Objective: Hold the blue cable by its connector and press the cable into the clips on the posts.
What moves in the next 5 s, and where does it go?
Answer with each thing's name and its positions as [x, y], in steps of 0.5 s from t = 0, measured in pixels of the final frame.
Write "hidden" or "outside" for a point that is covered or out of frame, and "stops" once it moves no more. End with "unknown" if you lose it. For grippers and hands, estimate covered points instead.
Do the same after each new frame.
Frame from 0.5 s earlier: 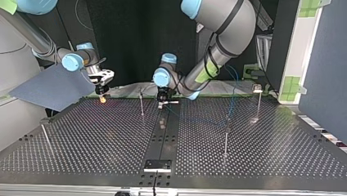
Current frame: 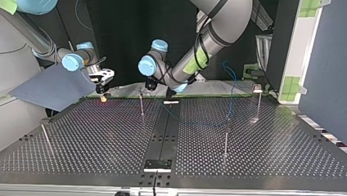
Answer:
robot's left gripper: [150, 92] [148, 83] [141, 86] [140, 84] [141, 84] [143, 83] [144, 80] [147, 79] [153, 81] [157, 80] [166, 73]
robot's right gripper: [106, 97] [107, 96] [107, 96] [107, 96] [106, 96] [106, 96] [106, 96] [105, 96] [103, 95] [102, 94] [99, 95]

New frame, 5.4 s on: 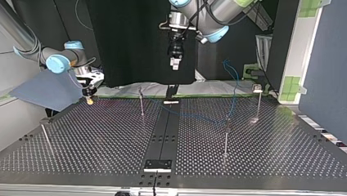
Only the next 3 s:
robot's left gripper: [174, 67] [183, 56] [189, 49] stops
robot's right gripper: [93, 99] [89, 106] stops

